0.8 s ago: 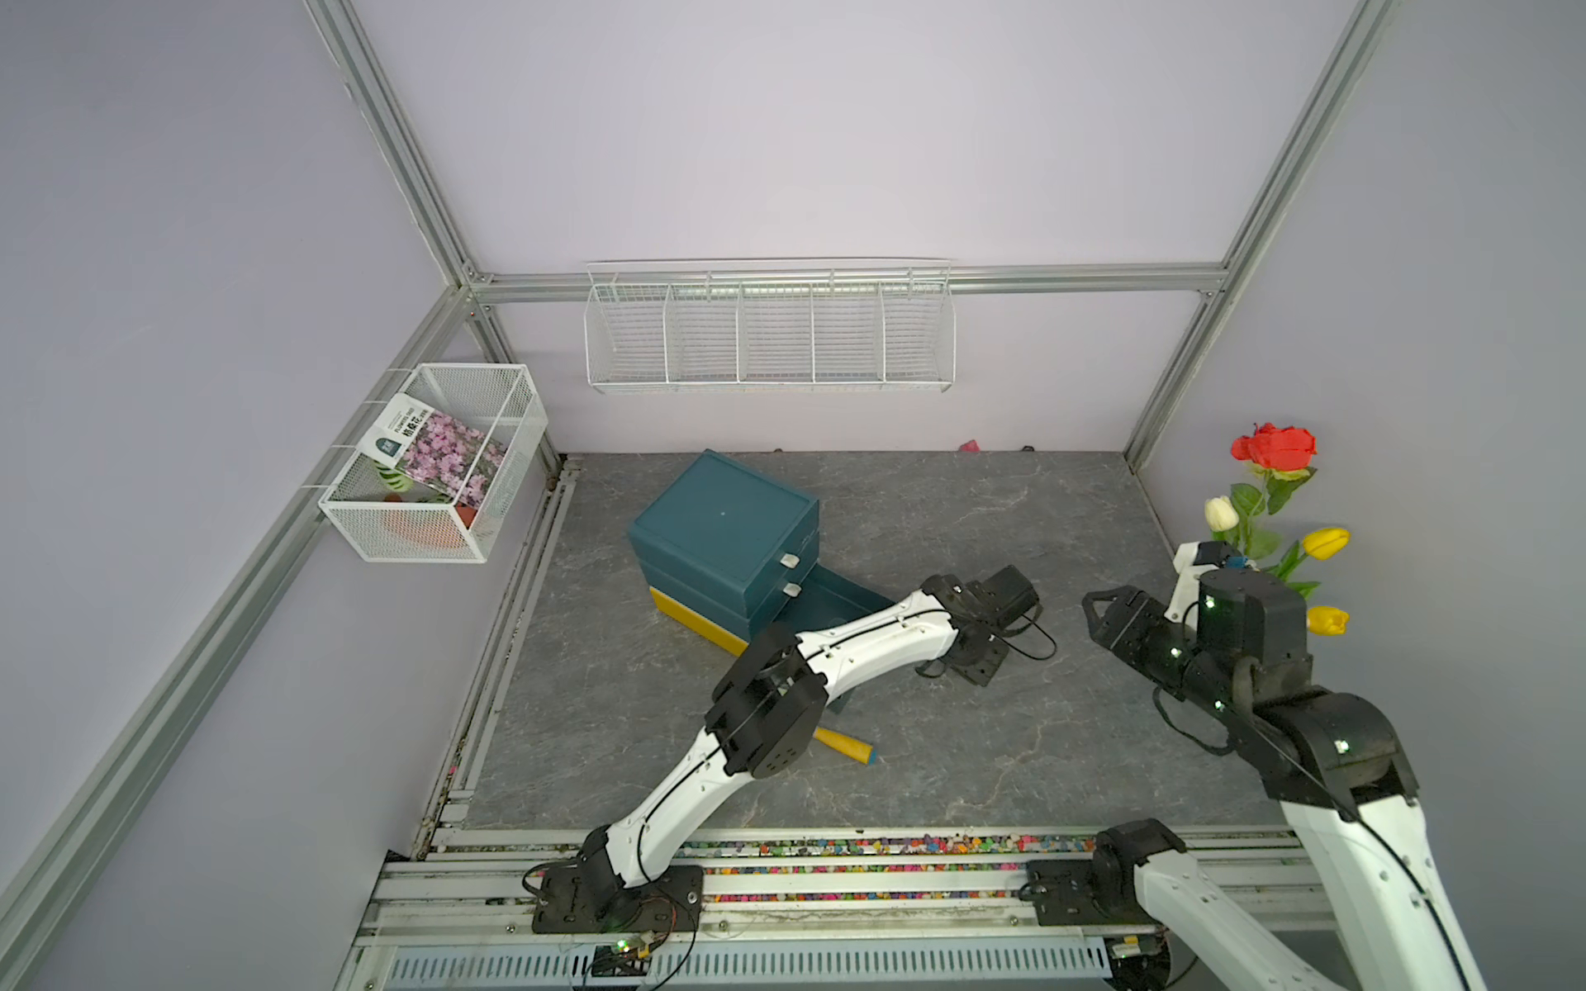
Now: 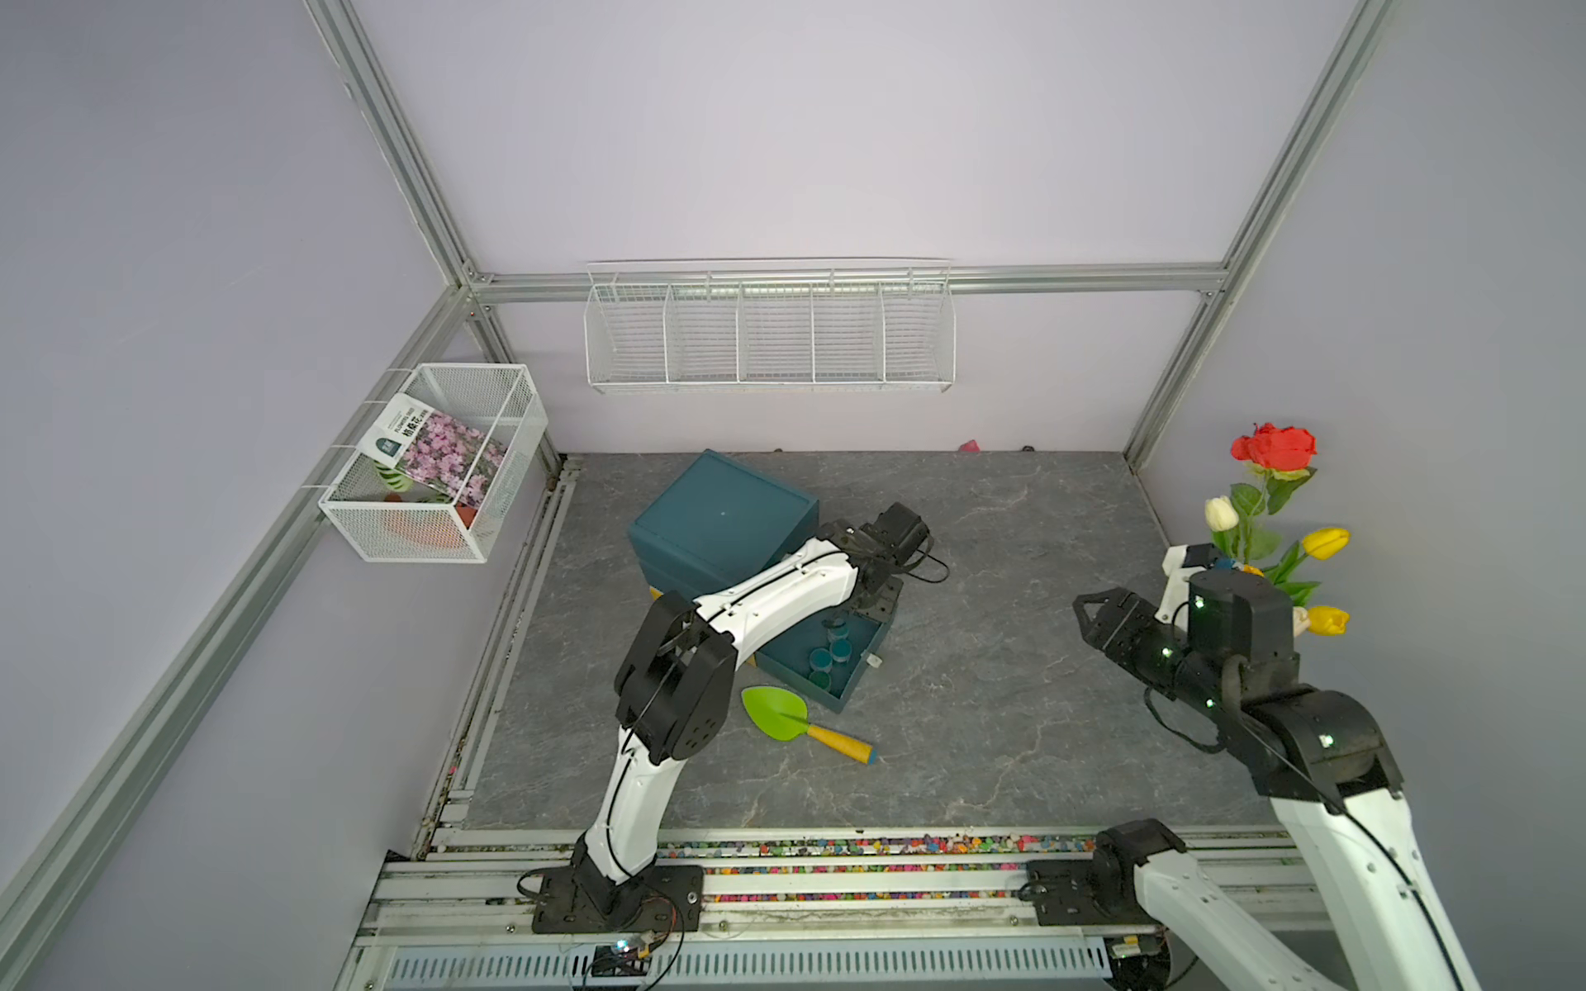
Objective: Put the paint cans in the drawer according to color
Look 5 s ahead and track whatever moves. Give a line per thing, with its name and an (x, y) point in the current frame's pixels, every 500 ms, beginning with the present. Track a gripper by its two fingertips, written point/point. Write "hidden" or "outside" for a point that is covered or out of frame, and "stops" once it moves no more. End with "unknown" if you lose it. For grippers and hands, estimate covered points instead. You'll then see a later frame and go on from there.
teal bottom drawer: (828, 637) (828, 637) (828, 637) (828, 637) (827, 637) (825, 637) (813, 628) (787, 613) (763, 598) (750, 591) (748, 590)
small teal paint can: hidden hidden hidden (855, 632) (855, 632) (853, 632) (841, 623) (817, 608) hidden hidden hidden
small teal paint can: (820, 661) (820, 661) (825, 664) (825, 664) (825, 664) (823, 664) (811, 657) (787, 640) hidden hidden hidden
small teal paint can: (840, 652) (840, 652) (848, 657) (848, 659) (847, 659) (845, 657) (833, 650) (809, 633) hidden hidden hidden
small teal paint can: (835, 632) (833, 637) (833, 642) (833, 642) (832, 641) (830, 639) (818, 633) (795, 618) hidden hidden hidden
robot's left gripper: (852, 597)/(871, 605) (853, 617)/(871, 624) (836, 622)/(872, 635) (837, 548)/(885, 559) (697, 573)/(751, 571) (640, 629)/(691, 622) stops
robot's right gripper: (1076, 601)/(1107, 622) (1073, 601)/(1104, 623) (1042, 609)/(1072, 631) (953, 644)/(967, 661) (890, 657)/(900, 670) (875, 659)/(883, 669) (874, 656)/(874, 657) (837, 614)/(838, 615) (808, 600)/(809, 601) stops

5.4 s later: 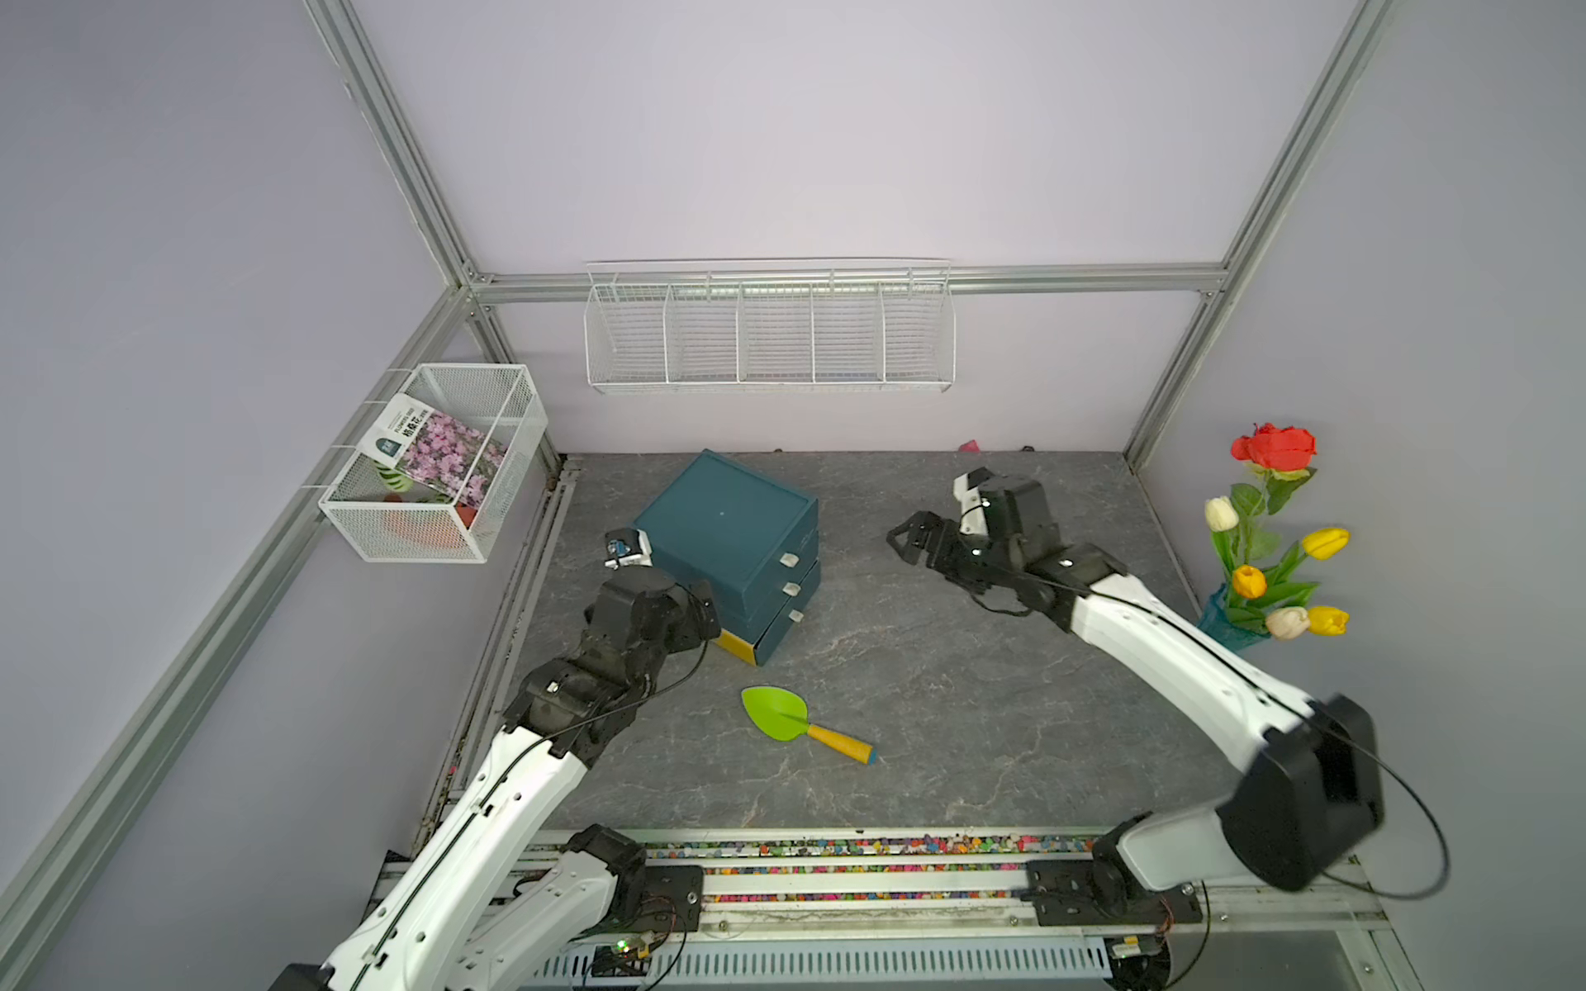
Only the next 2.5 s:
robot's left gripper: (631, 604)/(702, 587) (593, 599)/(660, 585) (593, 604)/(655, 590) (584, 601)/(646, 583) stops
robot's right gripper: (888, 537)/(934, 560) (1015, 603)/(1085, 606) (1060, 604)/(1129, 616) (1038, 596)/(1101, 604) stops

